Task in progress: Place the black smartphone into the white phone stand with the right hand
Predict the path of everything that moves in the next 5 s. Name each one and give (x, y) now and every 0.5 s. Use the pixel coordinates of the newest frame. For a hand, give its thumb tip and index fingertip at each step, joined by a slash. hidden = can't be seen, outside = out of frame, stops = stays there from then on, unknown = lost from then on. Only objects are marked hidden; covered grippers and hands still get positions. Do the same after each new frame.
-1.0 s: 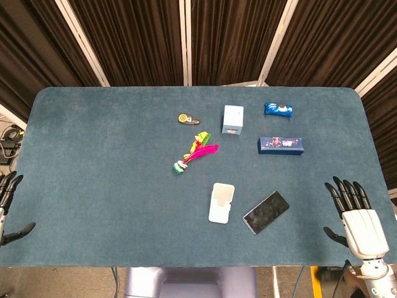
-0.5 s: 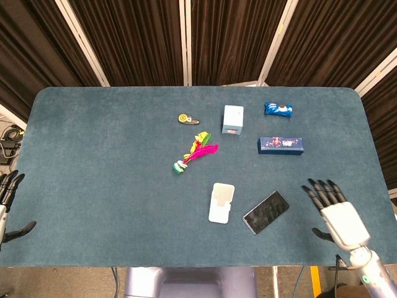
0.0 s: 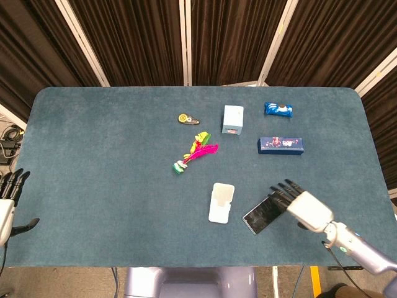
black smartphone: (265, 213) (265, 213) (265, 213) (267, 213) (275, 212) (281, 198) (266, 182) (243, 183) (230, 187) (227, 189) (226, 190)
right robot hand: (298, 223)/(269, 195) (275, 220)/(247, 204) (272, 221)/(246, 206) (273, 220)/(251, 208) (282, 218)/(260, 208) (289, 205)/(263, 199) (275, 188)/(242, 196) (255, 184)/(215, 187) (243, 185)/(202, 186) (240, 187)/(199, 188) (240, 188)/(198, 189)

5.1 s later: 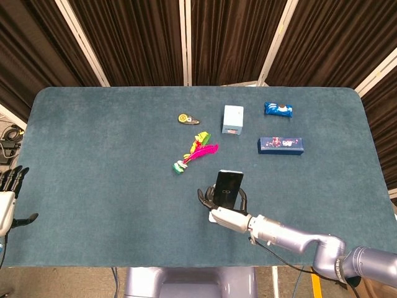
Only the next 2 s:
right robot hand: (240, 189)/(198, 189) (238, 190)/(196, 191) (239, 191)/(195, 194) (253, 191)/(211, 188) (297, 191)/(267, 174)

